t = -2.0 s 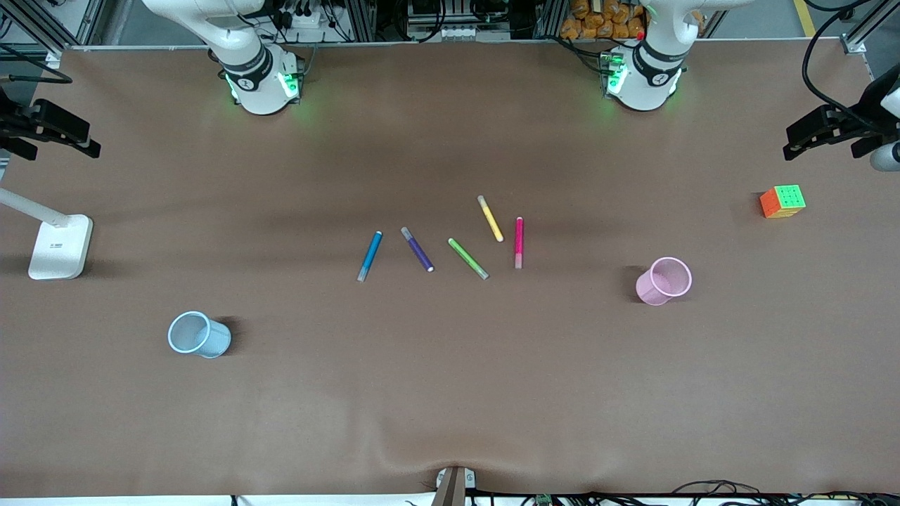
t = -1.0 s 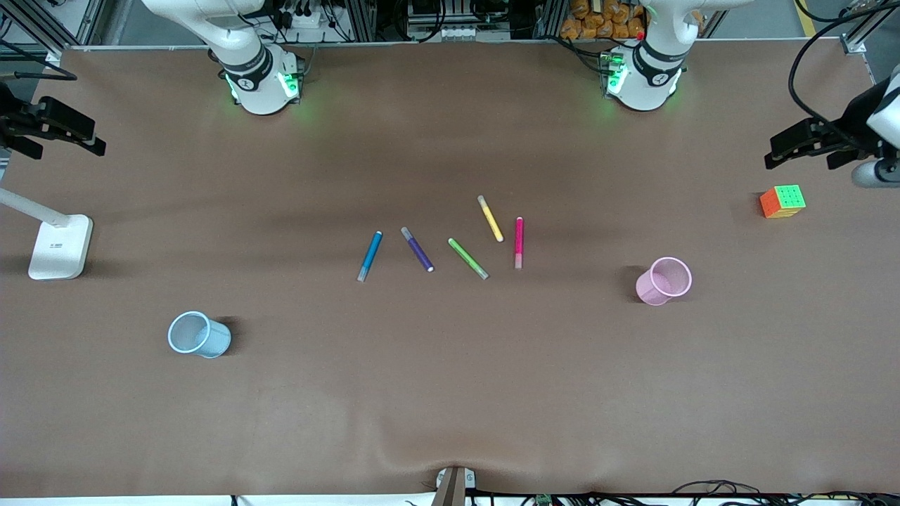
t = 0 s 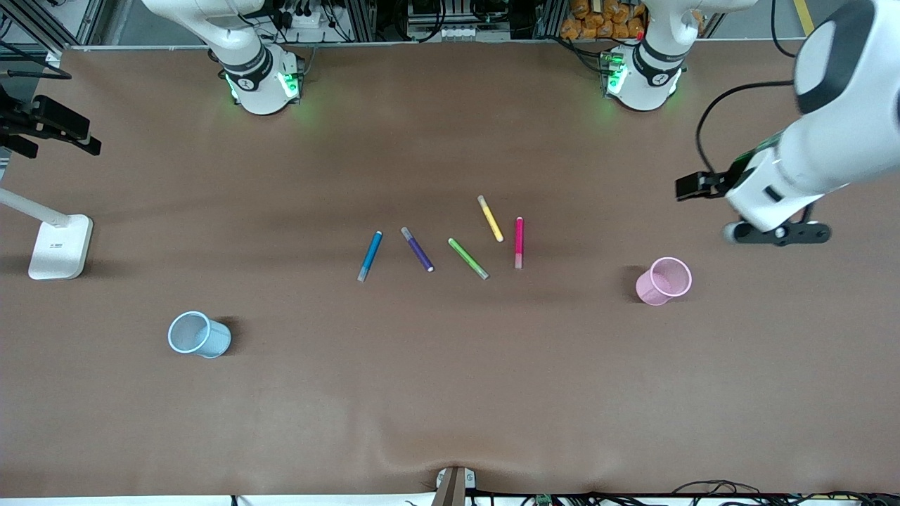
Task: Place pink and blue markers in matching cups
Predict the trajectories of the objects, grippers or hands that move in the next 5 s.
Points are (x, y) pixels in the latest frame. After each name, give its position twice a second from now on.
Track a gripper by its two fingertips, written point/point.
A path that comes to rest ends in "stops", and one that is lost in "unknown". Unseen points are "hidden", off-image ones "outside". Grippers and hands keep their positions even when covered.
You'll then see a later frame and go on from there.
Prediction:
pink marker: (519, 242) (519, 242) (519, 242) (519, 242) (519, 242) (519, 242) (519, 242) (520, 243) (547, 254) (602, 262) (685, 262)
robot's left gripper: (681, 199)/(734, 198) (632, 216)/(682, 216) (602, 233)/(649, 234) (581, 239)/(626, 240) (535, 245)/(574, 245) (518, 251)/(542, 251) (512, 254)/(532, 254) (516, 259)/(524, 259) (525, 267)/(531, 266) (610, 288)/(618, 288) (688, 286)/(697, 285)
robot's right gripper: (40, 153)/(98, 149) (40, 152)/(98, 149) (64, 156)/(121, 150) (105, 188)/(158, 178) (176, 243)/(225, 232) (198, 253)/(243, 243) (234, 266)/(276, 257) (287, 273)/(325, 264) (315, 274)/(354, 272) (326, 271)/(363, 281) (322, 274)/(358, 286)

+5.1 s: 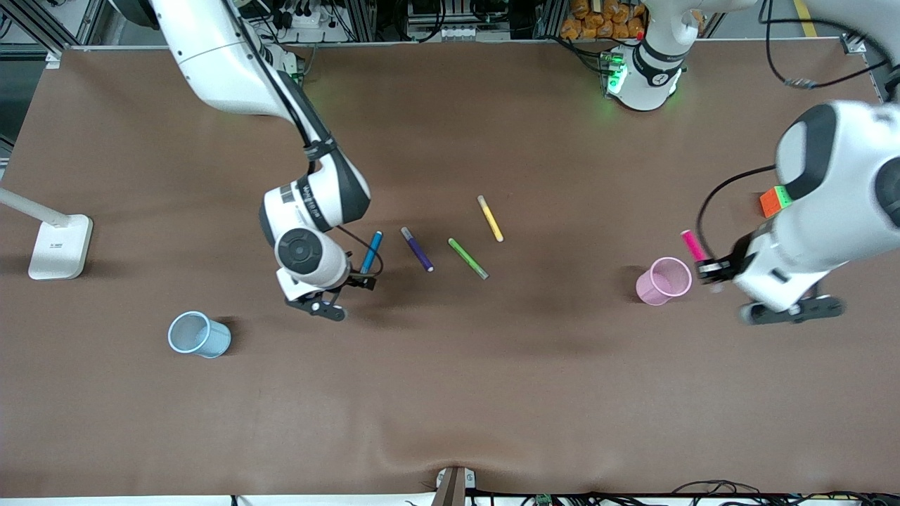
pink marker: (702, 261) (757, 240) (761, 235) (744, 232) (732, 231) (720, 239) (704, 258) (693, 270) hidden hidden hidden
blue marker: (370, 256) (370, 256) (370, 256) (370, 256) (370, 256) (369, 256) (365, 257) (350, 262) (337, 265) (287, 282) (225, 313)
robot's left gripper: (709, 281)/(718, 280) (772, 256)/(782, 254) (774, 255)/(783, 251) (758, 249)/(766, 244) (749, 249)/(756, 243) (736, 254)/(743, 248) (727, 271)/(732, 264) (712, 282)/(715, 275) (706, 290)/(709, 283) (696, 294)/(702, 280) (690, 305)/(705, 271)
robot's right gripper: (328, 272)/(364, 283) (336, 267)/(372, 273) (340, 265)/(375, 272) (347, 265)/(381, 271) (346, 264)/(380, 269) (353, 267)/(374, 270) (359, 270)/(366, 271) (342, 278)/(348, 278) (338, 280)/(345, 280) (284, 305)/(292, 303) (229, 336)/(237, 331)

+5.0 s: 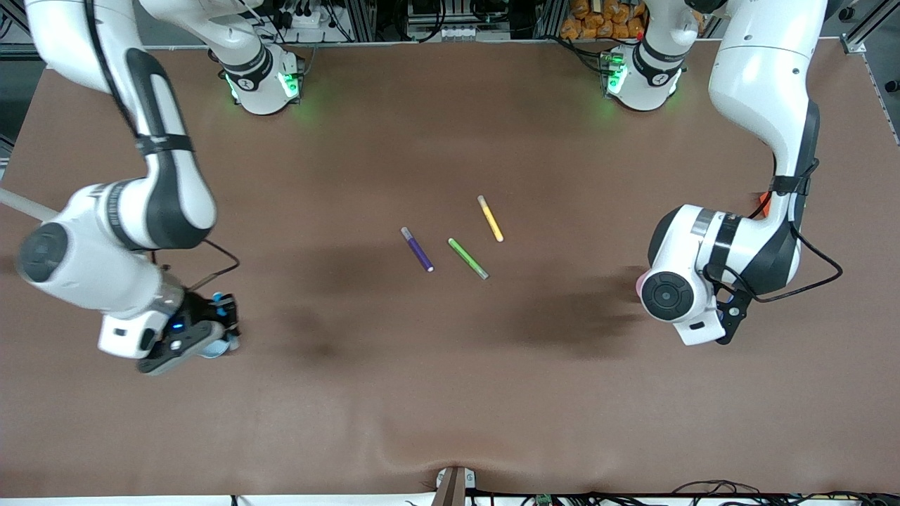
blue marker: (221, 315) (211, 323) (207, 329) (205, 330) (203, 330) stops
robot's left gripper: (690, 305)/(705, 271) (688, 308)/(706, 270) (685, 311)/(703, 272) (682, 313)/(698, 274) (679, 313)/(696, 273) (680, 311)/(699, 270) (678, 306)/(699, 264) (679, 290)/(707, 250) (704, 273)/(741, 237) (709, 264)/(747, 229) (724, 249)/(771, 220)
robot's right gripper: (226, 338)/(233, 334) (211, 345)/(219, 339) (215, 339)/(222, 332) (212, 337)/(219, 330) (216, 335)/(223, 328) (212, 332)/(218, 324) (198, 336)/(204, 328) (178, 336)/(184, 328) (192, 337)/(197, 329) stops

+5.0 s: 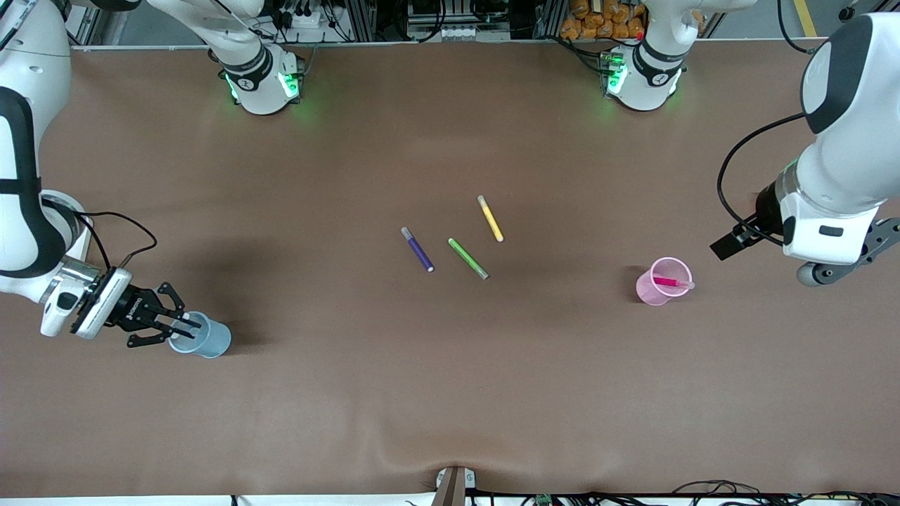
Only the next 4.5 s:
robot's left gripper: (723, 251)/(769, 220) (763, 229)/(822, 215) (777, 195)/(836, 184) (793, 170)/(852, 162) (785, 156)/(843, 150) (781, 157)/(838, 150) (777, 159)/(835, 153) (767, 148)/(824, 144) (751, 147)/(809, 144) (752, 147)/(811, 143)
robot's right gripper: (195, 336)/(200, 327) (174, 353)/(197, 315) (158, 351)/(185, 310) (139, 338)/(172, 298) (117, 316)/(157, 278) (86, 287)/(133, 258) (62, 253)/(114, 237) (64, 198)/(115, 200) (55, 181)/(107, 188) (41, 175)/(96, 179)

